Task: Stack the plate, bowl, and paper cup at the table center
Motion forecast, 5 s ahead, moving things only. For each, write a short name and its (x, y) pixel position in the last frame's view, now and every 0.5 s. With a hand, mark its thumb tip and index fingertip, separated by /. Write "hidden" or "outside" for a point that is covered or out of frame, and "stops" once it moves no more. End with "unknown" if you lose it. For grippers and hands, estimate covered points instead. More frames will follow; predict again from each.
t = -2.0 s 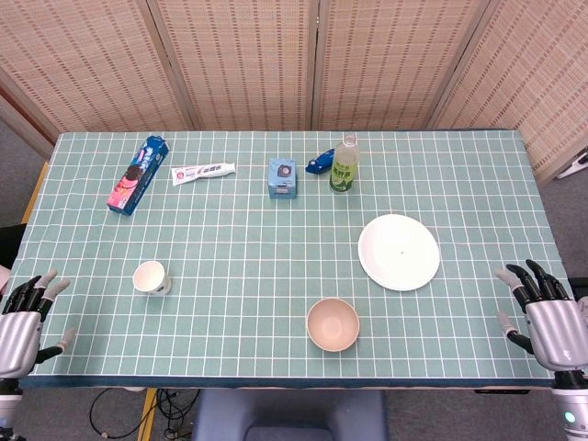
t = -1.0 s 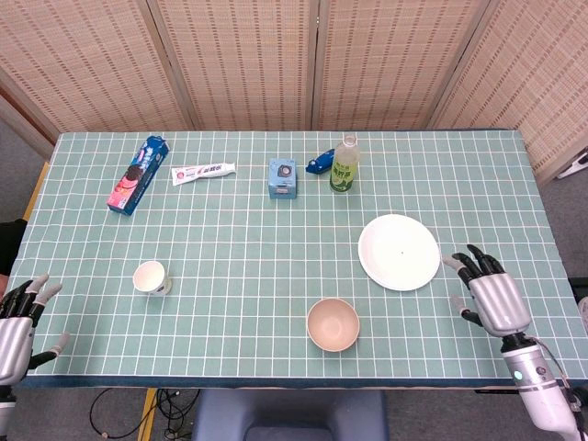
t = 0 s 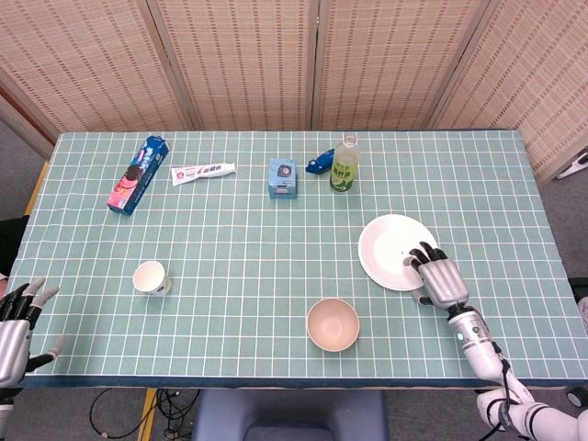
white plate: (399, 253) (398, 252) (394, 245) (389, 239) (379, 240) (306, 253) (252, 268) (241, 276) (252, 281) (259, 287) (259, 287)
left robot hand: (63, 337)/(58, 289) (63, 337)/(58, 289) (63, 337)/(58, 289) (62, 337)/(56, 289) (61, 337)/(55, 289) (54, 338)/(46, 290) (47, 341)/(37, 293) (46, 342)/(36, 294) (50, 342)/(42, 294) (53, 343)/(45, 294) (56, 343)/(47, 293)
right robot hand: (413, 291)/(404, 263) (410, 289)/(400, 262) (400, 282)/(392, 266) (390, 269)/(384, 255) (376, 261)/(372, 250) (308, 272)/(302, 262) (255, 286)/(245, 277) (248, 296)/(234, 286) (273, 304)/(244, 281) (303, 316)/(261, 279) (341, 334)/(303, 301)

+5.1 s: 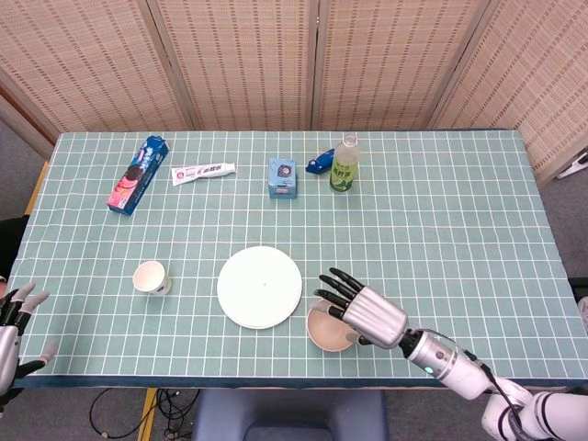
pink bowl: (333, 324) (333, 324) (330, 321) (323, 309) (295, 293) (268, 287) (267, 283) stops
left robot hand: (56, 343)/(48, 293) (60, 341)/(53, 292) (61, 341)/(54, 292) (61, 342)/(54, 292) (58, 343)/(51, 294) (55, 345)/(47, 295) (57, 343)/(49, 295) (64, 338)/(59, 290) (91, 326)/(96, 279) (127, 312)/(145, 265) (147, 302)/(167, 258)
right robot hand: (348, 337)/(311, 305) (367, 343)/(337, 320) (358, 342)/(337, 326) (340, 334)/(324, 320) (309, 320)/(292, 304) (279, 312)/(263, 295) (278, 307)/(263, 292) (301, 296)/(285, 280) (363, 285)/(348, 265) (436, 278)/(425, 256) (456, 278)/(447, 256)

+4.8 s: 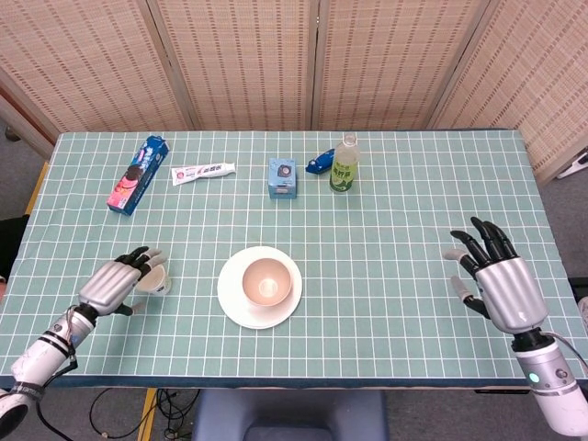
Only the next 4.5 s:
white paper cup: (152, 278) (152, 279) (153, 278) (167, 271) (224, 273) (252, 282) (259, 281) (263, 279) stops
left robot hand: (144, 304)/(166, 258) (152, 299)/(169, 258) (157, 294)/(171, 263) (168, 288)/(181, 260) (225, 291)/(242, 267) (252, 299)/(270, 274) (243, 295)/(259, 263) (186, 285)/(200, 241) (115, 290)/(118, 240) (67, 302)/(60, 253)
right robot hand: (453, 277)/(444, 255) (461, 280)/(452, 258) (474, 288)/(466, 265) (484, 297)/(478, 273) (485, 297)/(478, 273) (491, 297)/(485, 273) (494, 297)/(488, 272) (497, 296)/(491, 273) (497, 302)/(491, 275) (496, 310)/(490, 278)

